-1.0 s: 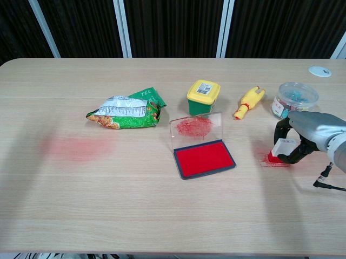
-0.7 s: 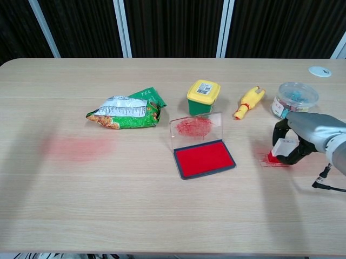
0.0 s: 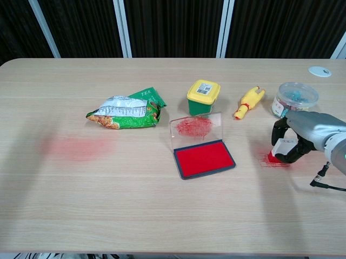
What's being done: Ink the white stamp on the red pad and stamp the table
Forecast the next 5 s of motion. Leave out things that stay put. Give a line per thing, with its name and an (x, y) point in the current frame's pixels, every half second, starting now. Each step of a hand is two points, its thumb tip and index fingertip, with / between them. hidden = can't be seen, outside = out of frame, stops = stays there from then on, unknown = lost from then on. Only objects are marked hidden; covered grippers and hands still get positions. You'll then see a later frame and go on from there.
white stamp with red base: (283, 151) (282, 151) (280, 147) (260, 139) (230, 141) (217, 145) (210, 149) (207, 151) (205, 151) (206, 152) (216, 147)
five-fingered robot hand: (277, 155)/(275, 143) (281, 153)/(279, 141) (277, 148)/(277, 136) (258, 141)/(257, 128) (227, 144)/(226, 129) (214, 150)/(213, 136) (207, 154)/(207, 140) (204, 155)/(204, 141) (203, 155)/(203, 142) (203, 156)/(204, 143) (212, 151)/(213, 137)

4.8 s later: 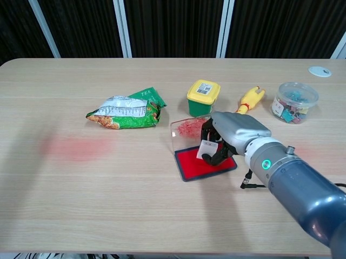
white stamp with red base: (207, 152) (229, 140) (257, 139) (267, 143) (270, 146) (272, 148) (273, 150) (273, 151) (272, 151) (269, 148) (268, 148)
five-fingered robot hand: (204, 156)/(204, 142) (225, 143)/(226, 129) (254, 141)/(254, 127) (264, 144)/(265, 131) (268, 147)/(269, 134) (269, 150)/(270, 137) (270, 152)/(271, 140) (270, 153)/(271, 141) (270, 154)/(269, 142) (267, 150)/(267, 139) (268, 152)/(267, 138)

